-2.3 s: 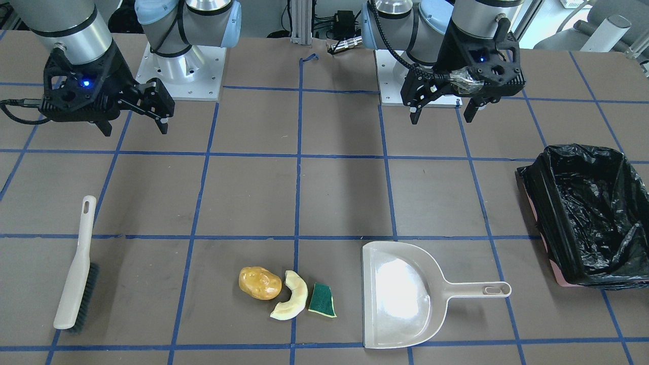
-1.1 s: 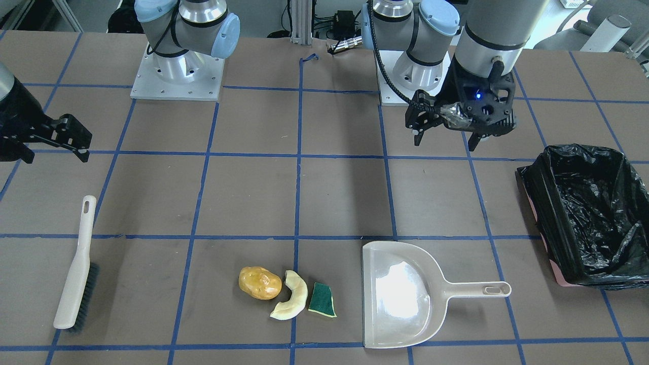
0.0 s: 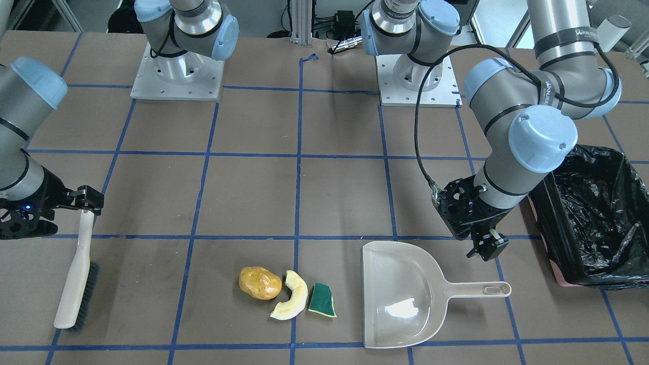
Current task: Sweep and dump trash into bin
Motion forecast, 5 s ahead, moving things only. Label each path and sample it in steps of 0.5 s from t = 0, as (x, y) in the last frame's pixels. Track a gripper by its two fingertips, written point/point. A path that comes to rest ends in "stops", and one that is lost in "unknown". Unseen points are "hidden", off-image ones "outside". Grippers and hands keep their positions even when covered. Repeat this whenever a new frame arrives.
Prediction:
white hand brush: (77, 268) (77, 268) (77, 268) (77, 268) (77, 268) (78, 268) (79, 268) (80, 270) (86, 279) (122, 281) (167, 281)
robot's left gripper: (467, 254)/(444, 218) (471, 286)/(457, 246) (474, 299)/(464, 258) (469, 303)/(461, 264) (467, 300)/(461, 272) (466, 294)/(463, 280) stops
robot's right gripper: (99, 212)/(55, 216) (104, 218)/(64, 222) (107, 218)/(67, 222) (104, 219)/(70, 222) (103, 220)/(73, 223) (102, 221)/(77, 223) (100, 221)/(79, 223) (95, 222)/(83, 223) (100, 230)/(88, 231) (148, 237)/(136, 236) (201, 235)/(189, 235)

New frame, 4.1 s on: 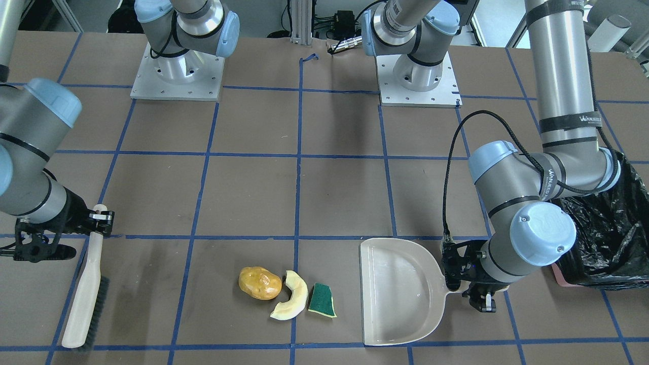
white hand brush: (87, 282) (133, 281) (179, 280) (219, 282) (244, 293) (269, 298) (295, 294) (326, 286) (352, 283) (377, 281) (319, 268)
yellow-brown potato: (260, 283) (260, 283) (260, 283) (261, 282) (266, 277) (270, 273) stops
pale curved melon slice: (292, 296) (292, 296) (292, 296) (292, 296) (293, 296) (299, 294) (315, 290) (328, 280) (348, 274) (368, 267) (369, 267)
green and yellow sponge: (322, 301) (322, 301) (322, 301) (322, 301) (322, 301) (327, 299) (342, 291) (360, 281) (382, 279) (404, 277) (405, 277)
robot's right gripper: (109, 233)/(97, 233) (161, 236)/(149, 236) (210, 234)/(198, 234) (234, 234)/(223, 234) (253, 242)/(242, 242) (282, 246)/(271, 245) (304, 243)/(294, 242) (338, 233)/(328, 232) (379, 222)/(369, 221) (398, 222)/(386, 220) (352, 217)/(340, 214)

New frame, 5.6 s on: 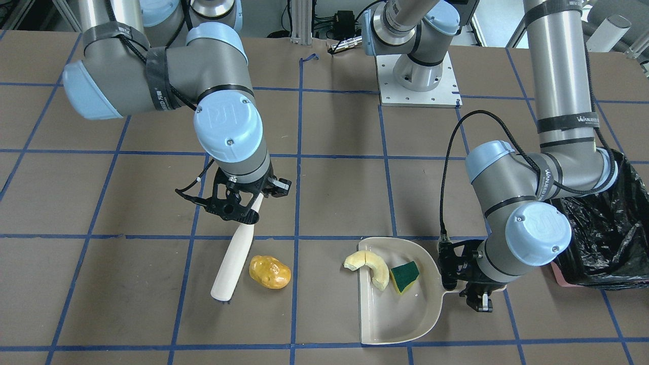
white hand brush: (237, 250) (238, 248) (238, 246) (246, 251) (256, 257) (267, 264) (300, 274) (319, 279) (339, 278) (359, 276) (375, 275)
yellow-brown potato: (270, 272) (270, 272) (270, 272) (276, 274) (284, 276) (293, 279) (321, 292) (340, 296) (361, 298) (381, 301) (395, 308)
pale curved melon slice: (369, 267) (369, 267) (369, 267) (369, 267) (369, 267) (369, 267) (369, 267) (369, 267) (374, 265) (380, 262) (382, 261)
robot's right gripper: (269, 194)/(258, 191) (254, 173)/(243, 170) (255, 186)/(244, 185) (253, 197)/(243, 196) (264, 208)/(253, 206) (285, 210)/(275, 208) (316, 222)/(306, 220) (332, 227)/(321, 225) (347, 227)/(337, 225) (372, 222)/(362, 221) (388, 221)/(377, 220)

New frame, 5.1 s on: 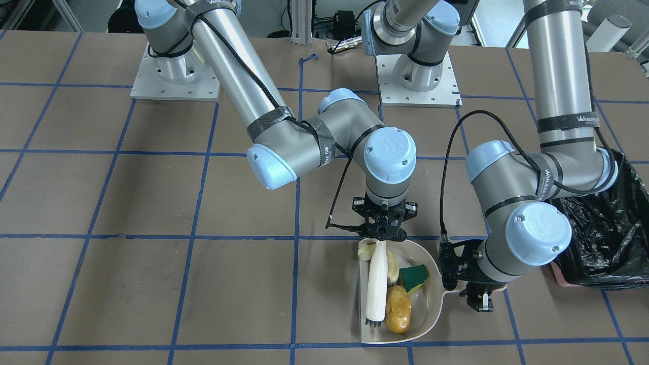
white hand brush: (378, 275) (327, 272) (274, 268) (190, 261) (106, 254) (88, 258) (79, 264) (70, 270) stops
beige dustpan: (412, 290) (410, 288) (414, 284) (481, 245) (547, 206) (582, 184) (612, 164) (642, 145) (647, 138) (643, 156) (638, 182)
yellow-brown potato: (398, 309) (396, 308) (401, 304) (476, 266) (551, 228) (563, 220) (567, 216) (571, 212) (563, 192) (561, 191) (562, 197)
pale curved melon slice: (382, 261) (379, 261) (381, 258) (447, 218) (513, 179) (553, 172) (589, 169) (625, 166) (595, 235) (584, 255) (584, 255)
green and yellow sponge: (414, 278) (412, 276) (415, 272) (480, 234) (545, 195) hidden hidden hidden (616, 202) (610, 209) (603, 217)
robot's left gripper: (461, 294)/(459, 280) (461, 293)/(459, 279) (462, 289)/(458, 274) (496, 258)/(492, 243) (592, 208)/(585, 194) outside outside outside outside outside outside
robot's right gripper: (387, 221)/(377, 220) (370, 216)/(359, 215) (292, 205)/(280, 204) (184, 192)/(171, 190) (121, 202)/(109, 202) (96, 213)/(84, 214) (89, 223)/(78, 222) stops

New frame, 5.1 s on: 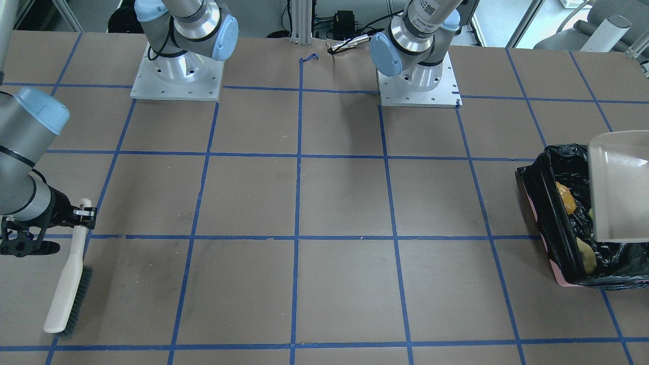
beige dustpan: (637, 187) (578, 209) (502, 244) (452, 271) (434, 282) (428, 286) (421, 290) stops
robot's left gripper: outside outside/(648, 203) (560, 247)/(557, 232) (504, 277)/(500, 262) (475, 286)/(473, 272) (472, 289)/(469, 275) (469, 292)/(466, 278) (469, 296)/(464, 272) (477, 281)/(467, 250) (489, 214)/(467, 181) (485, 156)/(452, 126)
robot's right gripper: (92, 225)/(81, 225) (95, 226)/(70, 226) (90, 223)/(48, 223) (63, 199)/(13, 196) (93, 160)/(37, 157) (187, 147)/(134, 155) (193, 133)/(138, 141) (203, 119)/(150, 125) (181, 122)/(128, 125) (176, 122)/(124, 124) (177, 119)/(125, 120)

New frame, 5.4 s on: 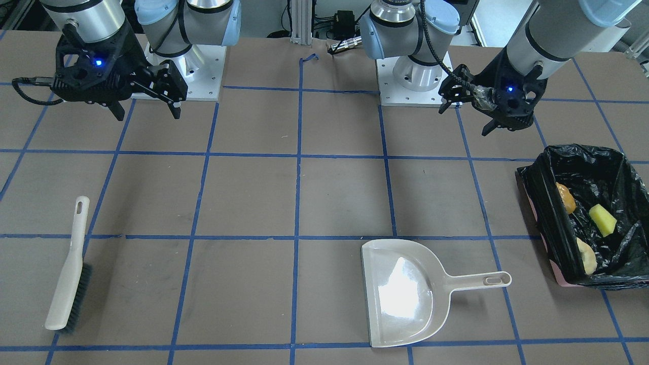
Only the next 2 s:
robot's left gripper: (480, 133)/(442, 113) (473, 130)/(430, 125) (461, 136)/(416, 134) (476, 138)/(429, 138) (481, 141)/(433, 142)

